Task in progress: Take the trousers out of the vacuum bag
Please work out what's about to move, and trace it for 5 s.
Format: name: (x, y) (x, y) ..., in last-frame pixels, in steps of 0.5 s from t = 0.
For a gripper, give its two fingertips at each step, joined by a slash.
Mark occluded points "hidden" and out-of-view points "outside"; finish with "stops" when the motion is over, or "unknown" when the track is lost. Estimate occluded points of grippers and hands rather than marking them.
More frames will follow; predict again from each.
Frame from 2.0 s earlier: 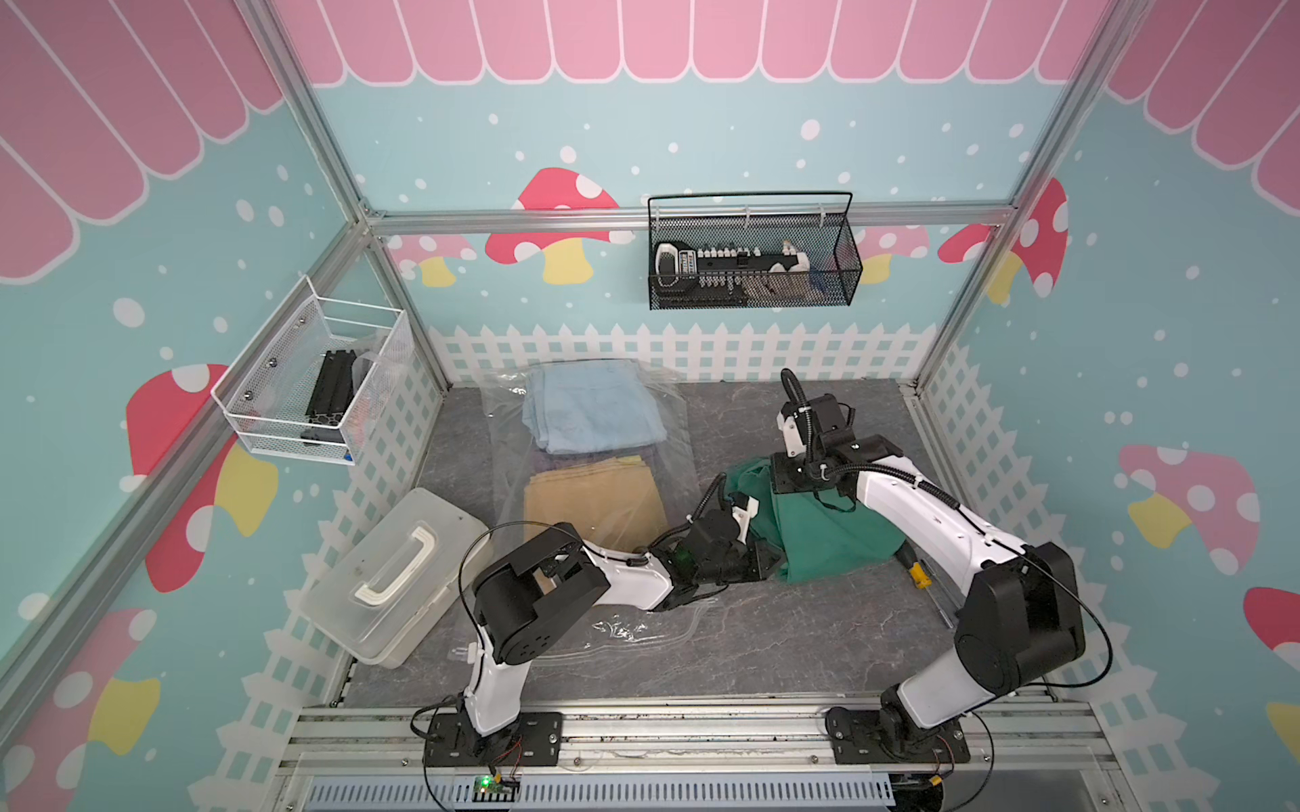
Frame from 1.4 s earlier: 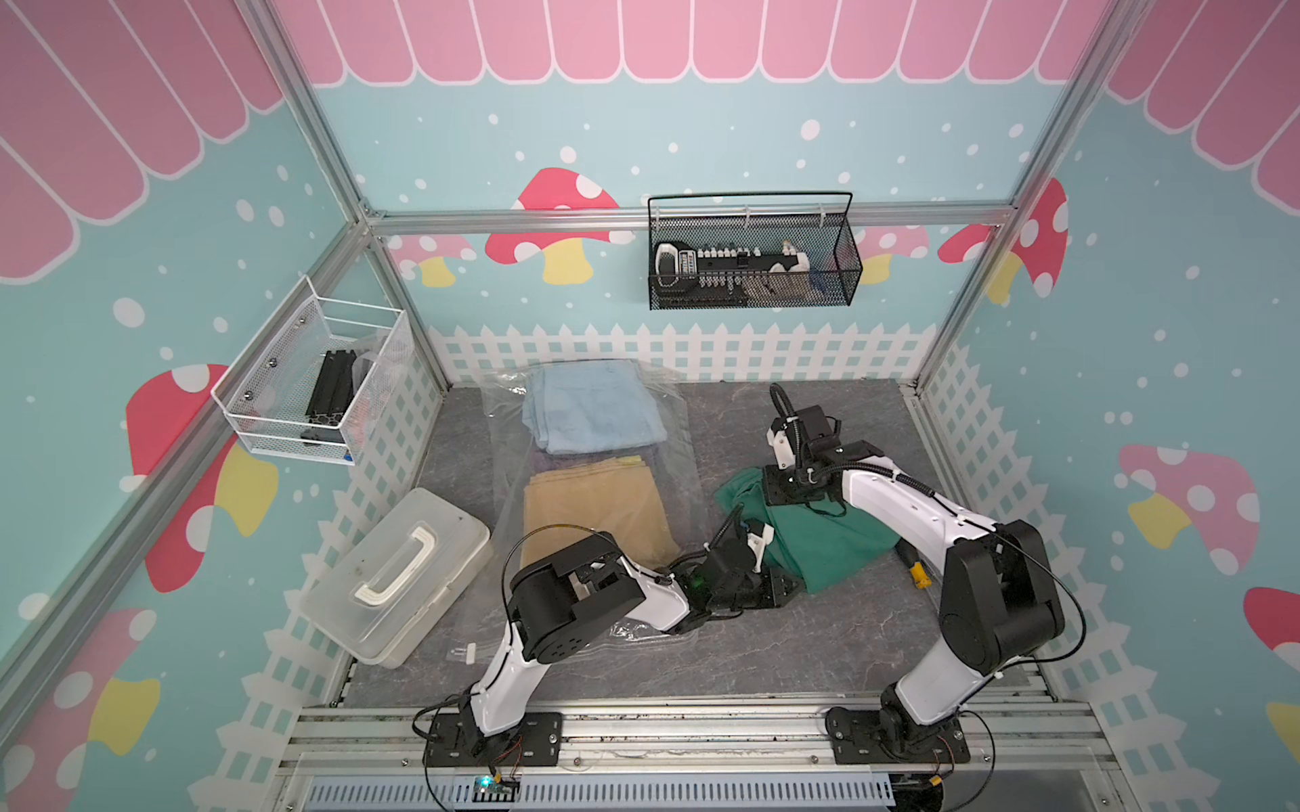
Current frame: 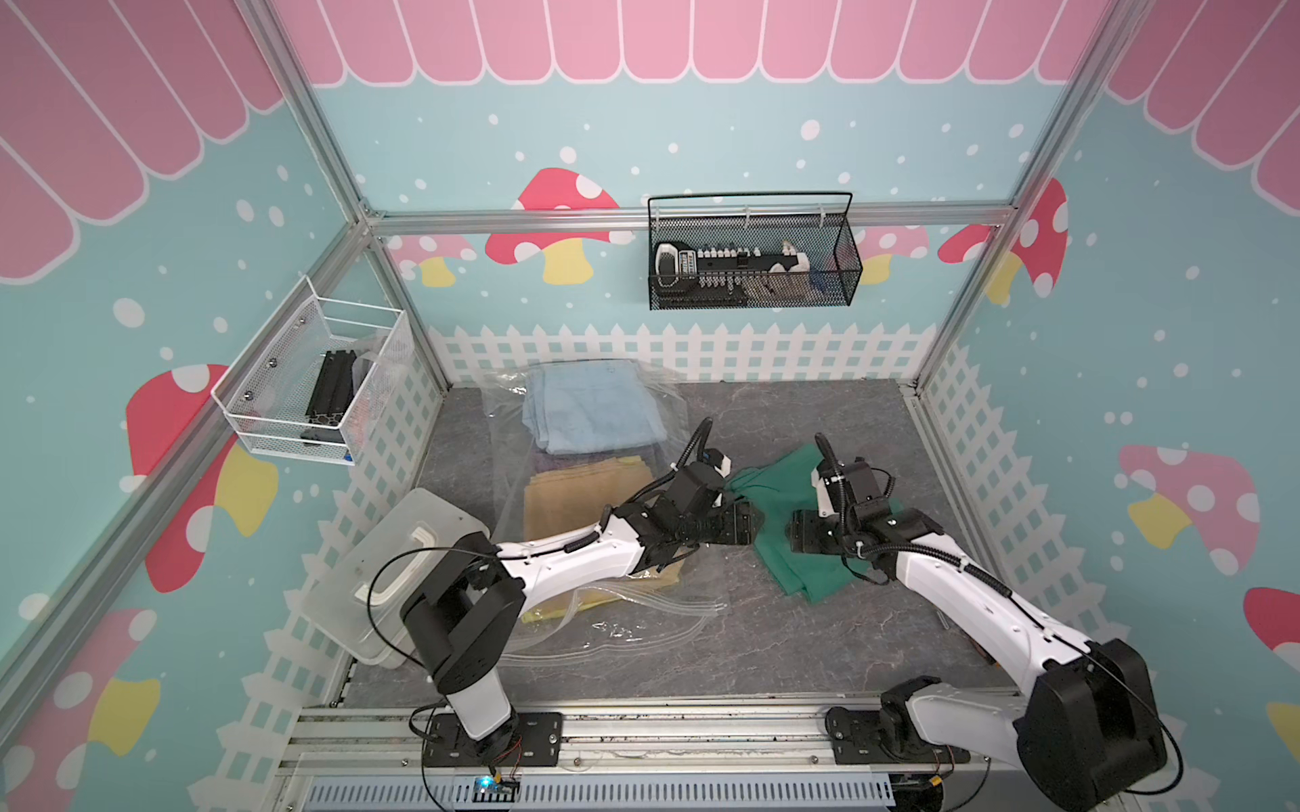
robot's left gripper: (725, 517)/(763, 519) (735, 513)/(764, 512) (745, 499)/(754, 497) (731, 502)/(733, 501) (722, 498)/(723, 498) (715, 508)/(717, 507) (718, 504)/(720, 503) (726, 505)/(727, 504) (725, 504)/(726, 504) (724, 505)/(726, 505) (713, 504)/(740, 497)
robot's right gripper: (787, 530)/(822, 532) (801, 579)/(837, 585) (799, 596)/(830, 601) (808, 581)/(812, 581) (786, 592)/(804, 591) (776, 546)/(800, 544) (767, 557)/(797, 550) (785, 552)/(790, 551) (755, 554)/(775, 546) (757, 576)/(776, 567) (771, 567)/(775, 565)

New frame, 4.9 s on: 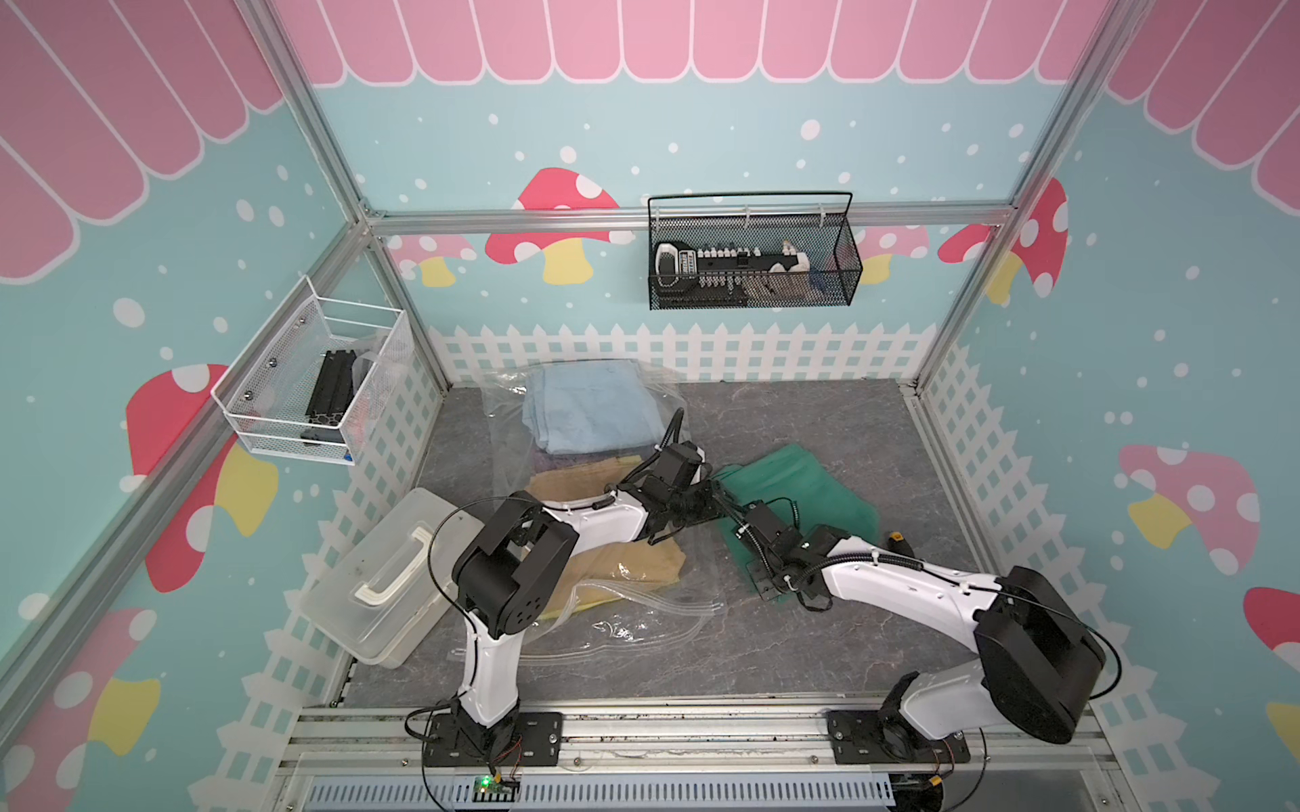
robot's left gripper: (715, 508)/(737, 502) (714, 488)/(746, 480) (739, 512)/(769, 505) (739, 518)/(769, 509) (748, 501)/(778, 492) (748, 490)/(784, 480) (736, 455)/(783, 453) (644, 516)/(694, 528) (588, 543)/(640, 558) (578, 560)/(633, 578) (555, 579)/(615, 591)
robot's right gripper: (771, 570)/(775, 568) (781, 592)/(788, 589) (777, 581)/(815, 575) (797, 536)/(839, 542) (811, 535)/(851, 549) (807, 531)/(844, 546) (804, 518)/(846, 530) (787, 549)/(834, 555) (769, 548)/(815, 552) (767, 527)/(813, 531) (770, 531)/(814, 531)

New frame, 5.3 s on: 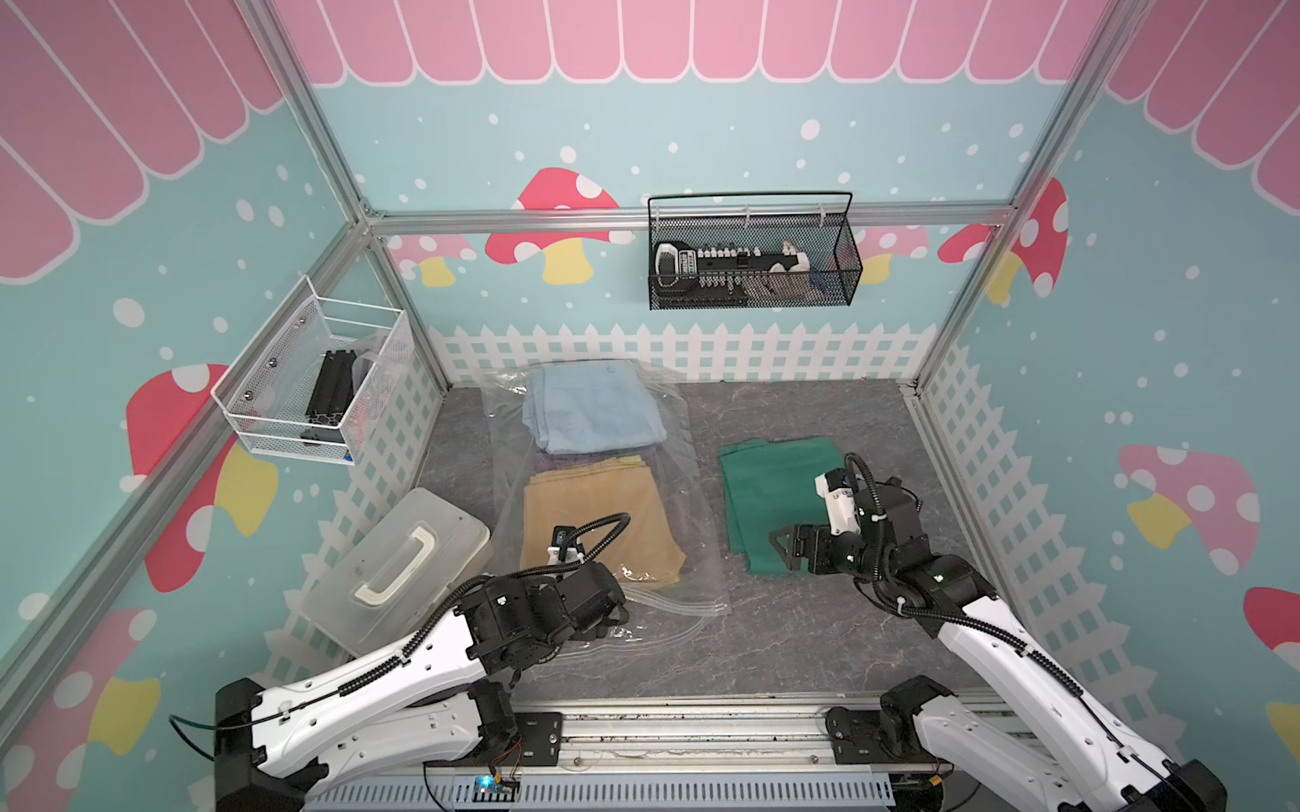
clear plastic vacuum bag: (597, 514) (597, 514) (598, 512) (599, 509) (599, 507) (598, 505) (601, 493) stops
robot's left gripper: (549, 598)/(599, 600) (555, 604)/(587, 604) (579, 593)/(581, 593) (610, 566)/(612, 566) (630, 560)/(632, 561) (622, 568)/(624, 568) (665, 535)/(667, 535) (666, 519)/(668, 519) stops
robot's right gripper: (771, 537)/(813, 535) (751, 550)/(788, 545) (717, 580)/(748, 569) (664, 630)/(689, 615) (664, 608)/(692, 604) (656, 574)/(679, 577) (673, 530)/(696, 535) (692, 511)/(713, 515) (686, 538)/(704, 543) (682, 531)/(702, 541) (678, 527)/(686, 531)

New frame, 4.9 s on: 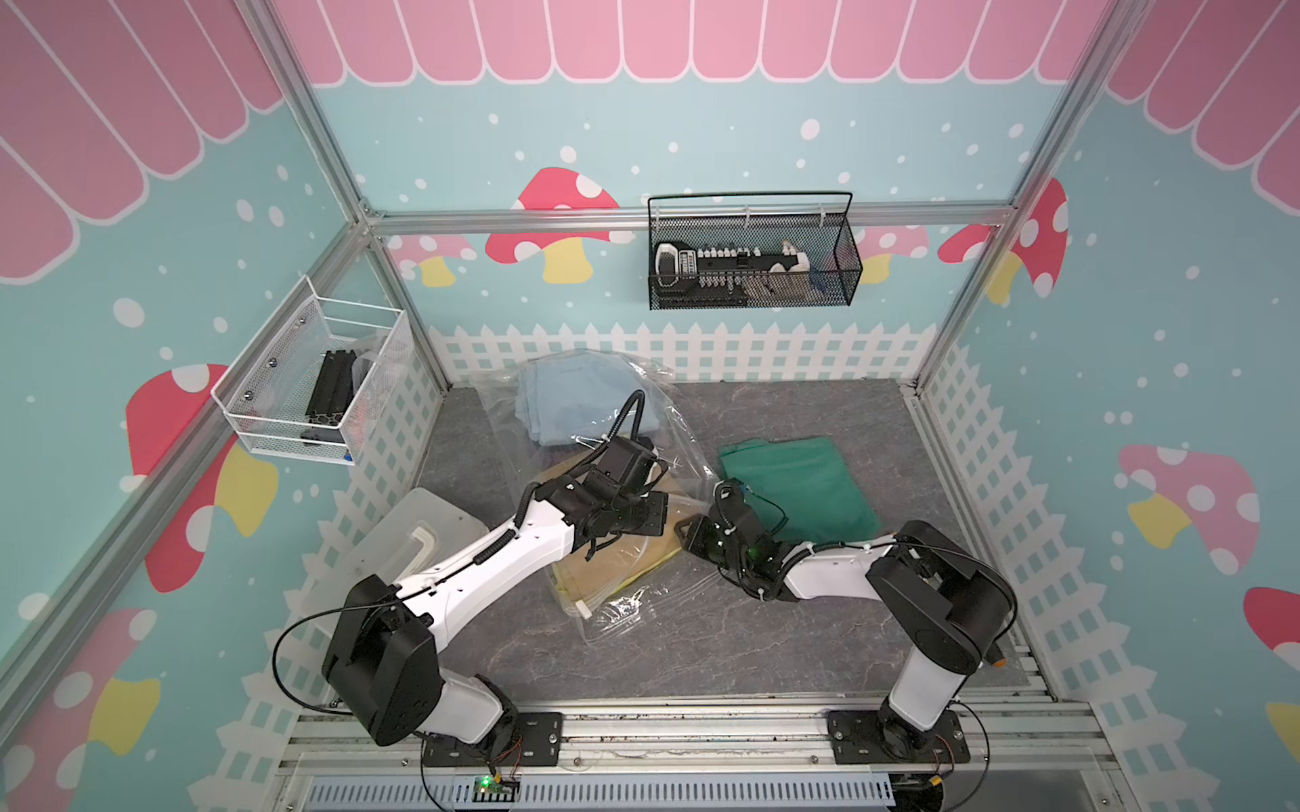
robot's left gripper: (658, 514)/(659, 514) (642, 513)/(661, 516) (662, 577)/(699, 598) (640, 562)/(692, 585) (622, 552)/(665, 569) (642, 552)/(649, 555) (643, 553)/(646, 554) (643, 554)/(647, 555) (623, 552)/(664, 568) (608, 551)/(650, 568) (606, 562)/(633, 572)

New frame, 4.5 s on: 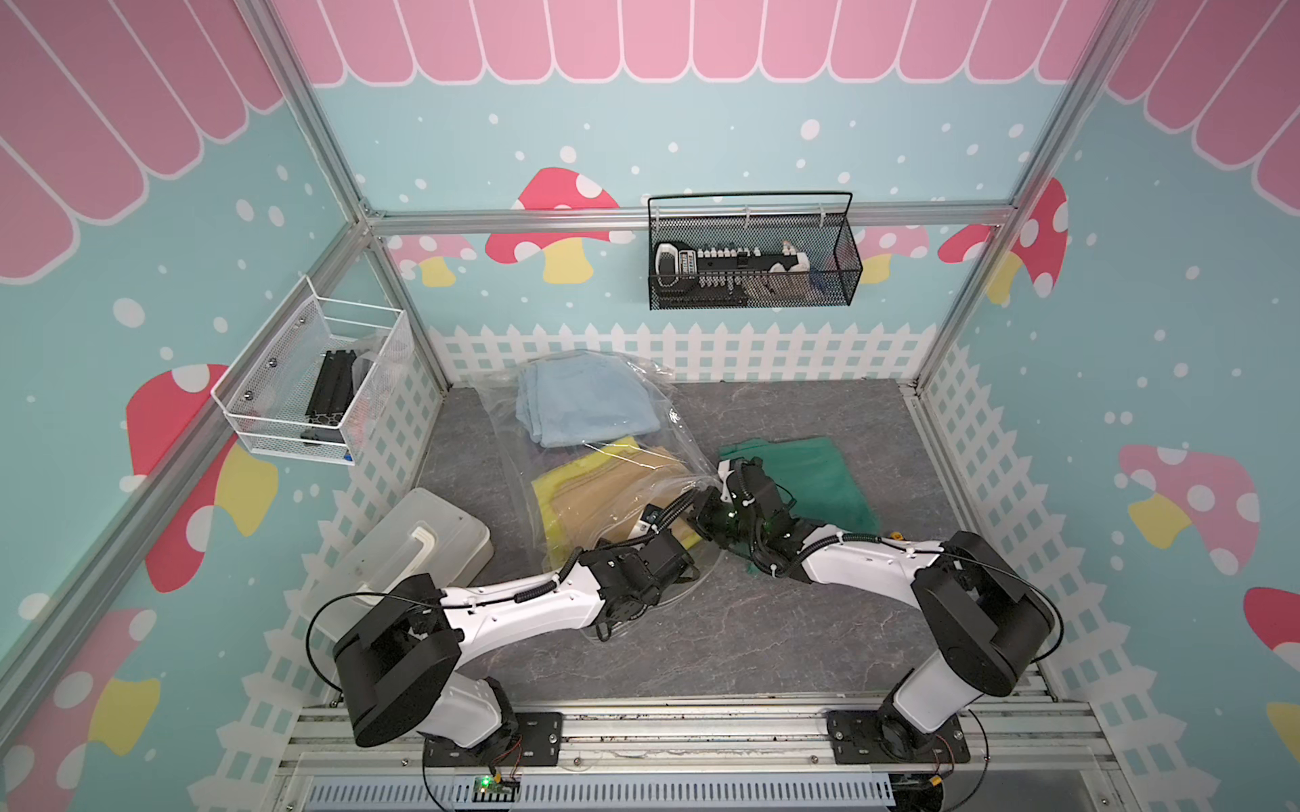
tan trousers: (626, 518) (633, 520) (641, 522) (648, 524) (661, 545) (666, 560) (659, 569) (656, 570) (658, 570) (665, 571) (672, 572)
robot's left gripper: (608, 551)/(650, 568) (605, 562)/(633, 572) (618, 566)/(624, 568) (632, 577)/(638, 580) (641, 603)/(646, 607) (647, 613)/(653, 617) (653, 615)/(659, 619) (649, 619)/(654, 623) stops
robot's right gripper: (675, 505)/(679, 508) (681, 503)/(684, 507) (680, 503)/(684, 506) (689, 507)/(693, 509) (700, 538)/(704, 540) (707, 557)/(712, 558) (694, 580)/(699, 579) (694, 592)/(699, 589) (694, 596)/(705, 591) (709, 575)/(729, 573) (724, 566)/(746, 572)

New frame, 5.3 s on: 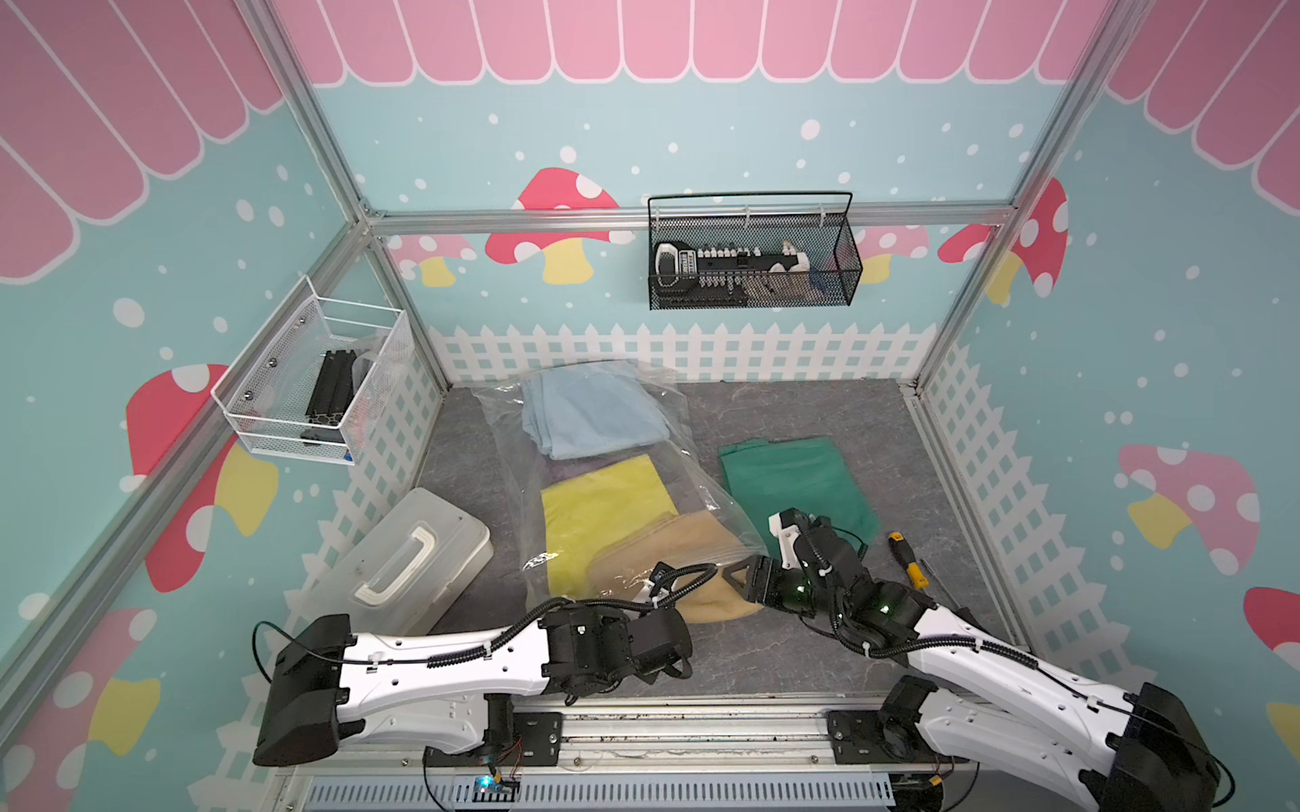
tan trousers: (674, 572) (675, 573) (679, 577) (695, 587) (721, 594) (752, 573) (789, 508) (819, 456) (821, 441) (817, 423) (805, 406)
robot's left gripper: (649, 627)/(655, 630) (650, 628)/(656, 632) (653, 631)/(659, 635) (665, 638)/(670, 643) (684, 623)/(689, 630) (729, 600)/(734, 608) (778, 539)/(783, 547) (782, 485)/(786, 491) (772, 450)/(777, 456) (766, 422)/(770, 428) (751, 383)/(755, 388)
robot's right gripper: (724, 573)/(747, 580) (723, 589)/(742, 594) (726, 576)/(730, 577) (732, 577)/(734, 576) (735, 579)/(737, 576) (747, 541)/(749, 537) (792, 448)/(796, 445) (827, 418)/(832, 417) (841, 407)/(845, 407) (850, 382)/(853, 383) (838, 360)/(841, 362)

